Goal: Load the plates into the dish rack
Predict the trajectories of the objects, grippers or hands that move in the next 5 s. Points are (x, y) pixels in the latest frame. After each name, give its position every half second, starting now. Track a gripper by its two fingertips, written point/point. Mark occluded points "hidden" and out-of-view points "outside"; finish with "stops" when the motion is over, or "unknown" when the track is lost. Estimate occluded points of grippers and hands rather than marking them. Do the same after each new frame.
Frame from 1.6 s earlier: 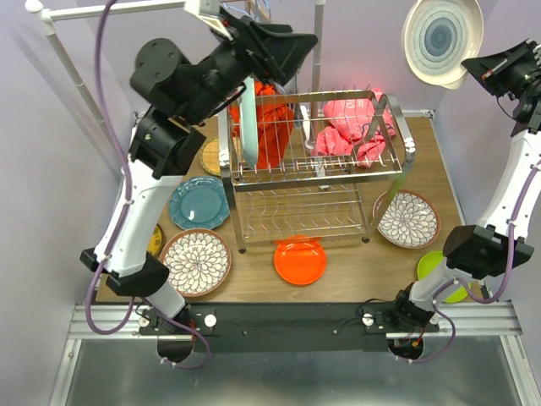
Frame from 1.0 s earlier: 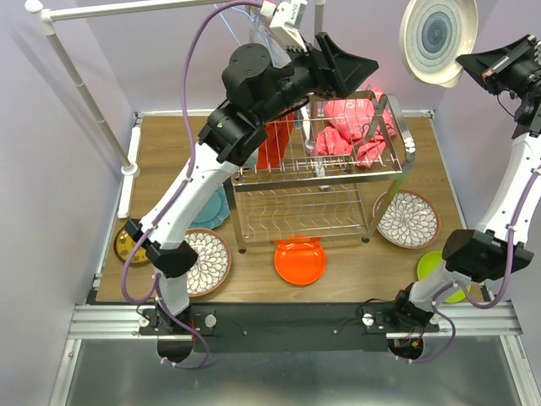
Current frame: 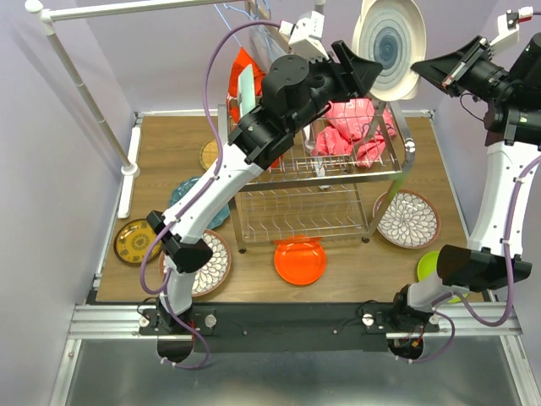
cream plate with blue swirl: (389, 48) (372, 49) (353, 52) (319, 60) (286, 68) (277, 84) (278, 93) (283, 98) (281, 101) (276, 106) (278, 100)
robot's left gripper: (360, 68)/(380, 63) (351, 67)/(362, 65) (324, 60)/(336, 59) (283, 50)/(295, 48) (255, 76)/(268, 75) (255, 100)/(269, 100) (253, 104)/(267, 104) (258, 103)/(271, 105) (256, 104)/(269, 106) (255, 112)/(268, 112) (260, 105)/(272, 106)
robot's right gripper: (415, 65)/(415, 65) (407, 66)/(407, 66) (405, 56)/(414, 60) (405, 55)/(424, 58) (402, 66)/(423, 71) (399, 72)/(420, 76) (399, 73)/(419, 78) (398, 74)/(419, 79) (397, 76)/(417, 81) stops

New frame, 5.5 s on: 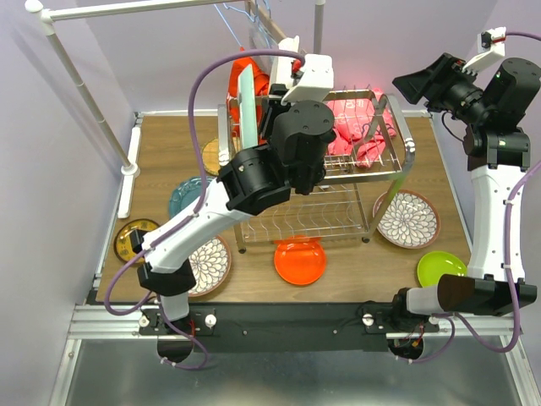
cream plate with blue swirl: (281, 95) (271, 97) (257, 90) (251, 76) (256, 64) (262, 52) (276, 65) (272, 80) (262, 82) (263, 81) (265, 91)
robot's left gripper: (264, 101)/(277, 101) (251, 108)/(264, 107) (243, 108)/(257, 105) (246, 98)/(260, 94) (248, 83)/(263, 76) (250, 74)/(265, 69) (260, 86)/(275, 83) (254, 94)/(268, 92) (243, 93)/(257, 91) (246, 92)/(259, 91) (247, 98)/(260, 97)

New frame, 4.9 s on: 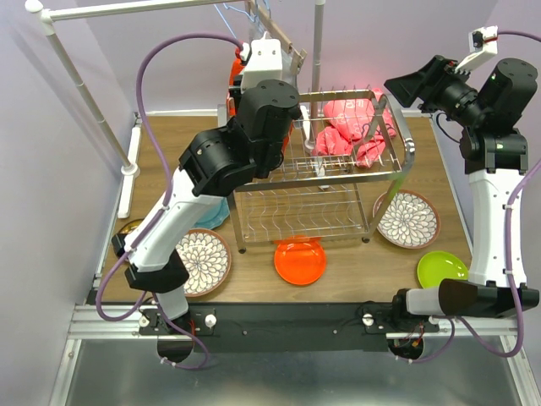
cream plate with blue swirl: (264, 89) (270, 99) (265, 90) (254, 99) (246, 107) (251, 113) (261, 116) (251, 107) (247, 105) (249, 106) (256, 109)
two-tier metal dish rack: (313, 167) (313, 167) (306, 169) (301, 168) (297, 167) (293, 167) (287, 166) stops
mint green rectangular plate: hidden (246, 117) (241, 118) (234, 117) (228, 117) (228, 117) (232, 118) (225, 117) stops
robot's left gripper: (247, 96)/(260, 95) (250, 103)/(262, 103) (245, 94)/(257, 95) (234, 110)/(246, 109) (230, 121)/(241, 119) (234, 126)/(245, 126) (244, 124)/(252, 127) (236, 116)/(246, 118) (232, 112)/(241, 114) (235, 113)/(244, 115) (245, 115)/(254, 117)

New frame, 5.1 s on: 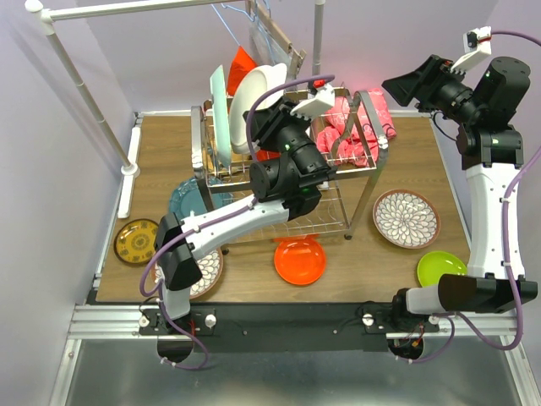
cream plate with blue swirl: (257, 109) (253, 107) (255, 95) (255, 79) (250, 62) (248, 48) (293, 67) (305, 92) (299, 93) (297, 82) (283, 76)
robot's left gripper: (245, 115)/(254, 118) (241, 113)/(250, 116) (245, 104)/(255, 106) (238, 95)/(250, 94) (236, 87)/(250, 81) (220, 64)/(236, 59) (277, 87)/(291, 93) (277, 89)/(290, 97) (274, 89)/(286, 98) (272, 77)/(284, 87) (254, 78)/(268, 85)
robot's right gripper: (384, 81)/(404, 84) (384, 81)/(404, 84) (384, 81)/(404, 84) (384, 81)/(404, 84) (382, 82)/(402, 84) (375, 70)/(390, 54) (347, 81)/(351, 50) (330, 91)/(328, 57) (326, 60)/(341, 23) (349, 54)/(366, 26) (343, 55)/(355, 48)

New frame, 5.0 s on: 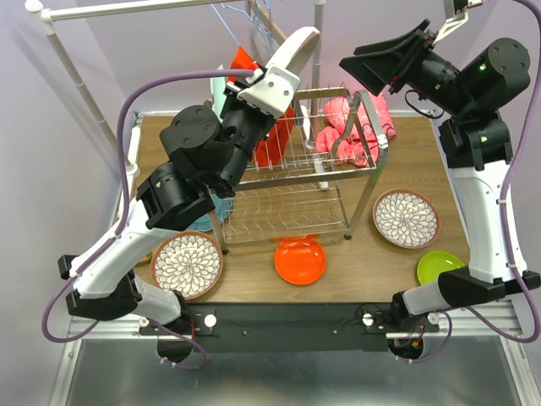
cream plate with blue swirl: (284, 76) (260, 73) (247, 80) (251, 87) (242, 90) (241, 100) (242, 101) stops
robot's left gripper: (257, 76)/(271, 84) (235, 81)/(250, 84) (218, 93)/(233, 93) (241, 98)/(255, 98) (226, 100)/(240, 98) (231, 108)/(244, 108) (229, 110)/(242, 110) (228, 112)/(240, 112) (226, 115)/(239, 114) (227, 115)/(240, 115) (226, 108)/(238, 109)
robot's right gripper: (343, 57)/(356, 48) (329, 60)/(339, 58) (325, 69)/(337, 64) (325, 67)/(338, 62) (326, 66)/(339, 61) (326, 67)/(340, 63) stops

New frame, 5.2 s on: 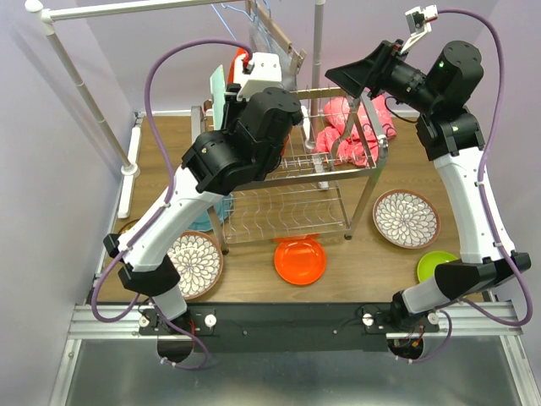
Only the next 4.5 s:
cream plate with blue swirl: (244, 104) (246, 106) (247, 108) (248, 107) (248, 107) (244, 108) (238, 109) (232, 111) (231, 113) (230, 115)
robot's left gripper: (226, 107)/(238, 107) (228, 110)/(240, 110) (229, 111)/(241, 112) (229, 109)/(241, 109) (229, 109)/(242, 109) (226, 113)/(238, 113) (224, 115)/(236, 114) (219, 120)/(231, 118) (218, 120)/(231, 118) (216, 122)/(236, 119)

